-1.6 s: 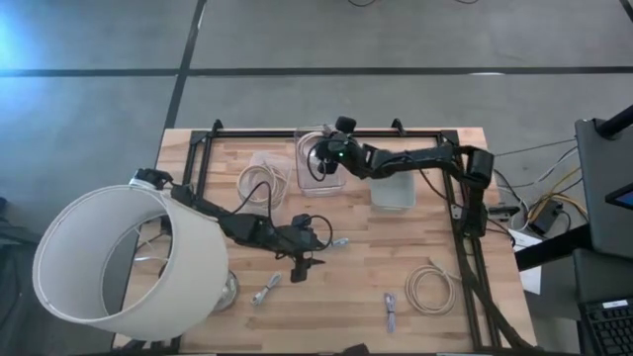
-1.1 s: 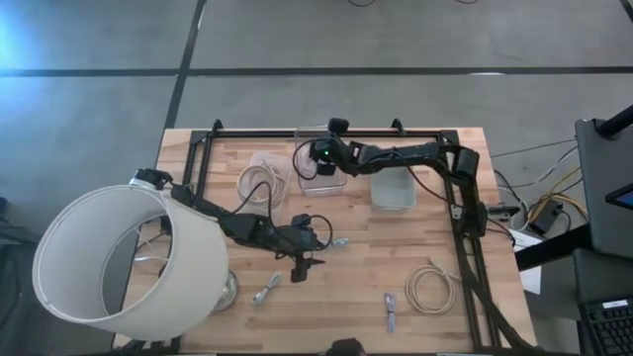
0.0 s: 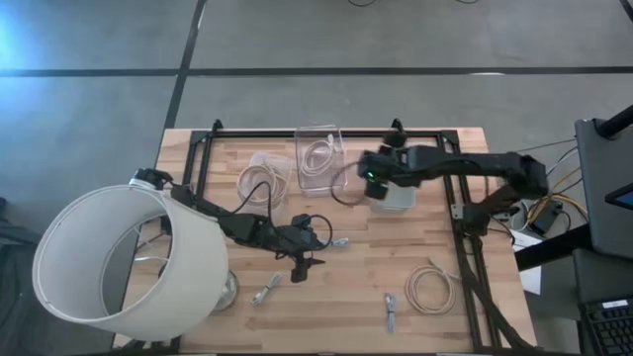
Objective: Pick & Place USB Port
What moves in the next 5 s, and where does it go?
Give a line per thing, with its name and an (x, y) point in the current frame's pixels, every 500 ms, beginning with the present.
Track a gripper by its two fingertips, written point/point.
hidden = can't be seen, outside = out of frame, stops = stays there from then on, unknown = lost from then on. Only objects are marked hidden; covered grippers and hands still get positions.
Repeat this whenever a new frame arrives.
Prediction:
coiled beige cable: (431, 290) (431, 290) (431, 290) (431, 290) (430, 290) (425, 290) (404, 272) (377, 241) (366, 238) (362, 235) (356, 228)
robot's left gripper: (325, 248)/(325, 262) (325, 247)/(325, 261) (326, 243)/(326, 257) (326, 242)/(326, 256) (326, 242)/(326, 256) (326, 242)/(326, 256) (332, 241)/(333, 255) (340, 237)/(341, 251) (344, 227)/(347, 239) (343, 222)/(347, 233) (342, 221)/(347, 231)
robot's right gripper: (374, 166)/(377, 158) (401, 214)/(403, 206) (423, 261)/(424, 252) (427, 277)/(427, 268) (429, 275)/(429, 267) (424, 272)/(424, 272) (399, 250)/(399, 250) (382, 220)/(382, 220) (367, 219)/(367, 219) (360, 218)/(360, 218) (354, 211)/(354, 211)

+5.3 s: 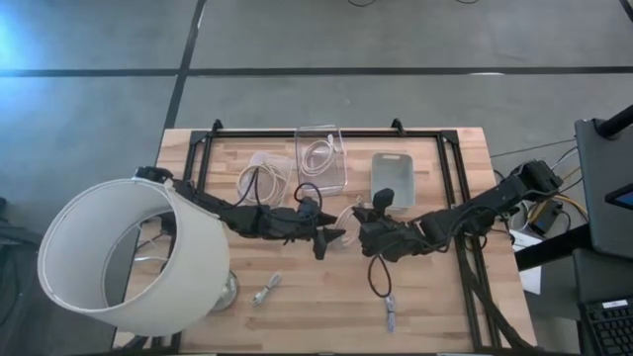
coiled beige cable: (352, 225) (350, 225) (343, 207) (333, 181) (324, 162) stops
robot's left gripper: (341, 218)/(345, 228) (341, 220)/(342, 222) (340, 215)/(341, 217) (334, 197)/(335, 199) (325, 171)/(327, 172) (318, 169)/(320, 170) (318, 165)/(320, 167) (318, 168)/(319, 170) (325, 172)/(327, 174) (321, 168)/(325, 175) (324, 169)/(331, 179)
robot's right gripper: (353, 210)/(353, 210) (352, 211)/(353, 210) (356, 218)/(358, 211) (373, 215)/(375, 208) stops

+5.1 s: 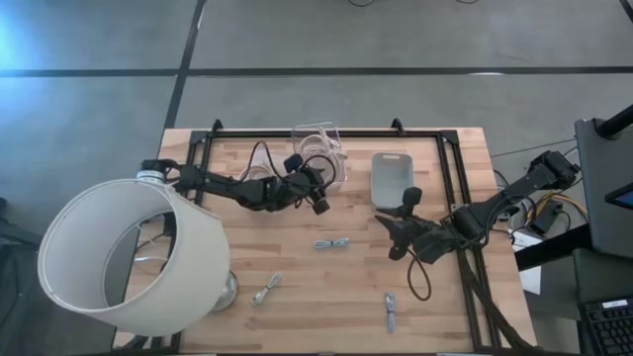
light blue USB cable: (331, 243) (331, 243) (331, 243) (330, 244) (328, 245) (325, 246) (335, 234) (354, 214) (365, 202) hidden hidden
robot's left gripper: (325, 169)/(331, 179) (333, 185)/(338, 197) (333, 209)/(336, 221) (314, 213)/(317, 225) stops
robot's right gripper: (376, 215)/(377, 210) (374, 225)/(375, 217) (370, 230)/(371, 218) (355, 239)/(355, 229) (343, 252)/(340, 241) (331, 255)/(329, 244) (337, 249)/(337, 248) (359, 232)/(359, 231) (388, 190)/(389, 188) (395, 176)/(395, 174) (395, 181)/(395, 179)

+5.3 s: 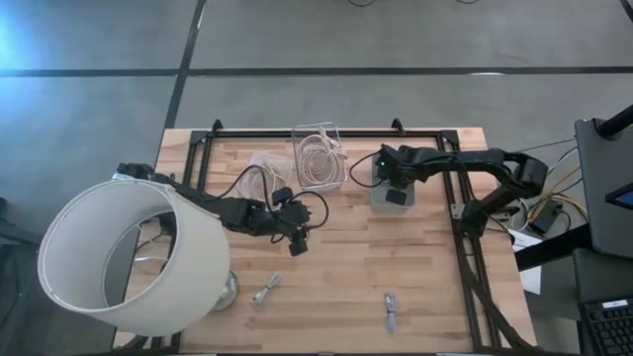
robot's right gripper: (394, 180)/(395, 177) (396, 180)/(398, 173) (394, 186)/(397, 179) (399, 248)/(400, 240) (401, 286)/(404, 280) (392, 300)/(397, 294) (389, 304)/(392, 298) (388, 307)/(392, 301) (389, 292)/(389, 292) (389, 228)/(389, 228) (389, 167)/(389, 167)

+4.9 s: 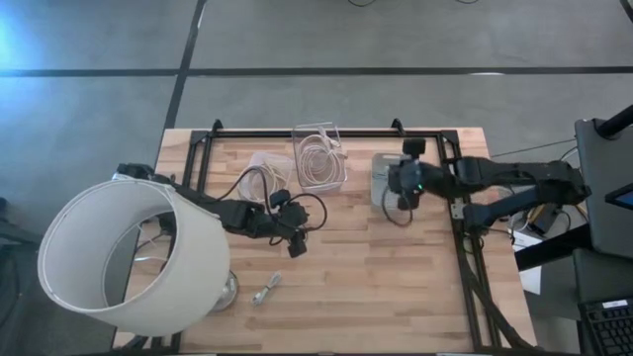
light gray USB cable: (266, 289) (266, 289) (266, 289) (266, 289) (266, 289) (266, 289) (266, 289) (266, 289) (266, 289) (270, 278) (296, 258)
lamp with white shade: (136, 257) (136, 257) (136, 257) (135, 260) (133, 262) (132, 265) stops
robot's left gripper: (309, 215)/(313, 226) (308, 215)/(312, 227) (308, 215)/(311, 227) (308, 215)/(311, 227) (308, 216)/(313, 227) (309, 235)/(313, 246) (289, 241)/(292, 250) (280, 263)/(283, 273) (273, 272)/(275, 281) (285, 276)/(285, 276) (325, 238)/(325, 239)
robot's right gripper: (390, 170)/(390, 170) (390, 175)/(390, 175) (386, 182)/(386, 182) (386, 184)/(386, 178) (385, 185)/(387, 177) (374, 225)/(375, 218) (360, 234)/(360, 226) (357, 236)/(356, 229) (357, 236)/(356, 229) (349, 239)/(349, 232) (342, 249)/(341, 242)

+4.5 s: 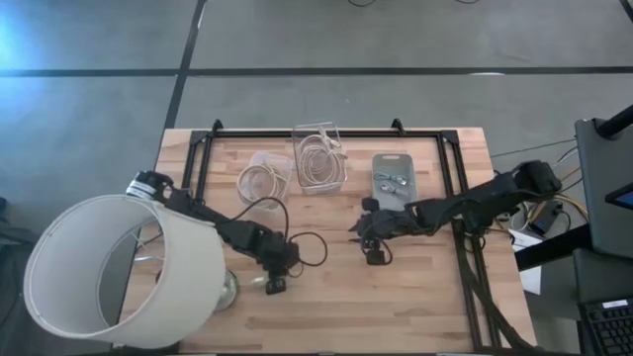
light gray USB cable: (270, 278) (296, 258) (322, 238) (334, 230) (335, 229) (336, 229) (356, 220) (391, 200) hidden hidden hidden
robot's left gripper: (285, 276)/(285, 276) (325, 238)/(325, 239) (341, 228)/(341, 229) (347, 226)/(347, 227) (346, 227)/(346, 228) (343, 226)/(343, 228) (342, 225)/(343, 229) stops
robot's right gripper: (349, 239)/(349, 232) (342, 249)/(341, 242) (349, 237)/(349, 229) (343, 238)/(343, 230) (337, 232)/(337, 225) (338, 228)/(338, 228) (347, 220)/(347, 219) (381, 201)/(381, 200) (395, 190)/(395, 190) stops

